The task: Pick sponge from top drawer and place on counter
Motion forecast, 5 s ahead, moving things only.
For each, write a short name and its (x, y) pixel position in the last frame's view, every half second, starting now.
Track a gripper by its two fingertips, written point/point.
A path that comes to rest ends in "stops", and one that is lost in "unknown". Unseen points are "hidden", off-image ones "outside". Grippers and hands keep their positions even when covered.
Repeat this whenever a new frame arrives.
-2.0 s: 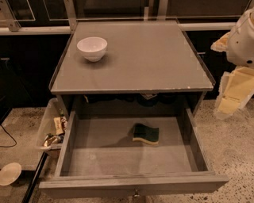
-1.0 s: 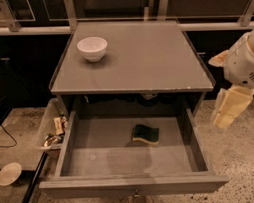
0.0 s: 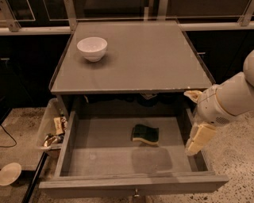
robot gripper: (187, 153)/(184, 94) (186, 154)/(183, 95) (177, 156)/(177, 101) (165, 160)/(168, 109) (158, 161)/(161, 113) (152, 162)/(157, 116) (146, 163)/(152, 119) (147, 159)/(151, 117) (146, 156)/(149, 115) (144, 148)/(147, 123) (142, 144)/(145, 126)

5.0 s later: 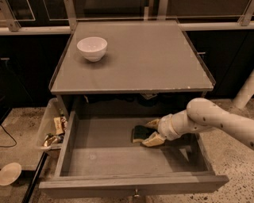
green and yellow sponge: (146, 135) (148, 134) (153, 131) (158, 126) (161, 118) (165, 106) (165, 105) (164, 94) (159, 73) (155, 60) (149, 53)
robot gripper: (142, 144)/(145, 126) (145, 142)/(147, 125) (150, 139)/(152, 122) (154, 135)/(155, 117) (158, 128)/(158, 107) (163, 116)/(161, 94) (162, 115)/(161, 93) (162, 105)/(160, 82) (158, 84)/(156, 61) (153, 70)/(152, 49) (148, 61)/(148, 42)

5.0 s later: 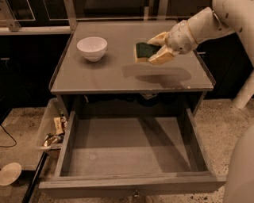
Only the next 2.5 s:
green and yellow sponge: (149, 53) (153, 53) (151, 58) (151, 59) (151, 62) (151, 66)
robot gripper: (148, 61)/(148, 42) (151, 60)/(153, 44) (149, 65)/(152, 49) (149, 65)/(151, 50) (148, 69)/(150, 52) (148, 73)/(149, 55)

